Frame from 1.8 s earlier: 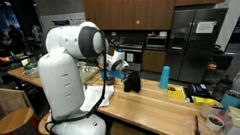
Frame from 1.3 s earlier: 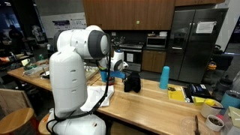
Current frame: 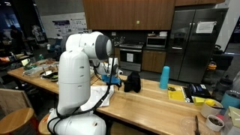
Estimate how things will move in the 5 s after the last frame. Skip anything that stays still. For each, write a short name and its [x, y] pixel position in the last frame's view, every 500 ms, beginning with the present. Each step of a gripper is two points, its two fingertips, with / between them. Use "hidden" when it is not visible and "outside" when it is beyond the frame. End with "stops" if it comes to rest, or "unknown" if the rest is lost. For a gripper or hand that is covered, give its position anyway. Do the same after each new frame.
white cloth: [95, 97] [95, 97] [95, 97] [95, 97] [95, 97] [94, 97] [92, 97] [90, 97] [89, 97] stops
gripper: [118, 90]/[110, 89] [117, 92]/[109, 91] [117, 93]/[110, 92] [115, 94]/[112, 94] [114, 93]/[113, 93] [111, 90]/[111, 90] [107, 88]/[107, 88] [105, 88]/[104, 88] [104, 86]/[104, 86] [102, 86]/[102, 86] [99, 86]/[99, 86]

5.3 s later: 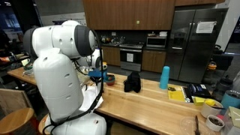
white cloth: [87, 97] [87, 97] [86, 97] [86, 98] [86, 98] [86, 98] [87, 98] [89, 97] [91, 96] [94, 94] [103, 92]
black marker: [86, 88] [86, 88] [86, 88] [86, 88] hidden hidden hidden hidden hidden hidden [94, 88]
gripper: [97, 86]/[97, 86] [94, 87]/[94, 87] [92, 88]/[92, 88] [90, 90]/[90, 90] [88, 92]/[88, 92] [89, 93]/[88, 93] [92, 94]/[92, 94] [100, 90]/[100, 90] [105, 86]/[105, 86] [108, 83]/[108, 83] [115, 79]/[115, 79]

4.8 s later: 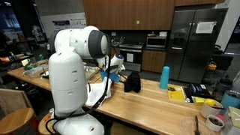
white cloth: [97, 93] [110, 92] [117, 92] [118, 93] [115, 94] stops
black marker: [89, 87] [101, 88] [107, 89] [110, 90] [110, 90] [109, 90] hidden hidden hidden hidden hidden
gripper: [112, 80]/[112, 80] [120, 78]/[120, 78] [127, 77]/[127, 77] [122, 76]/[122, 76] [112, 80]/[112, 79] [109, 82]/[109, 81] [113, 82]/[107, 80] [117, 81]/[108, 78] [123, 81]/[115, 77] [126, 83]/[117, 80] [129, 88]/[120, 86]

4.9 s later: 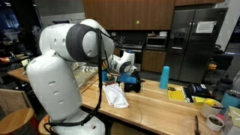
white cloth: [116, 96] [116, 96] [116, 96] [116, 96] [116, 96] [116, 96] [116, 96] [117, 96] [118, 97] [119, 97] [127, 99]
gripper: [129, 88]/[119, 86] [129, 88]/[120, 87] [131, 92]/[121, 91] [130, 95]/[121, 94] [131, 96]/[121, 96] [130, 98]/[120, 97] [129, 100]/[123, 99] [127, 99]/[127, 99] [128, 99]/[128, 99] [130, 99]/[130, 99] [140, 101]/[139, 101]

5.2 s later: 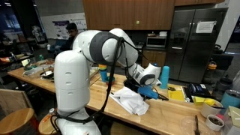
white cloth: [130, 100] [136, 101] [142, 102] [148, 103] [156, 102] [163, 102] [167, 101] [170, 99] [173, 99] [176, 100] [178, 102]
black marker: [116, 96] [121, 97] [126, 98] [131, 99] [138, 100] [146, 100] [148, 100] [152, 99] [155, 99] [157, 98] [159, 98]
gripper: [144, 101]/[144, 101] [150, 99]/[149, 99] [156, 98]/[155, 98] [162, 100]/[161, 100] [169, 98]/[168, 98] [176, 94]/[176, 94] [179, 93]/[178, 93] [183, 90]/[182, 90] [185, 90]/[185, 90] [191, 88]/[191, 88] [193, 88]/[187, 85]

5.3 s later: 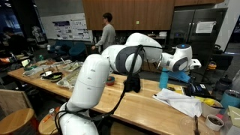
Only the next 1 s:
gripper: [190, 84]/[181, 81] [171, 79]/[161, 75] [157, 84]/[148, 79]

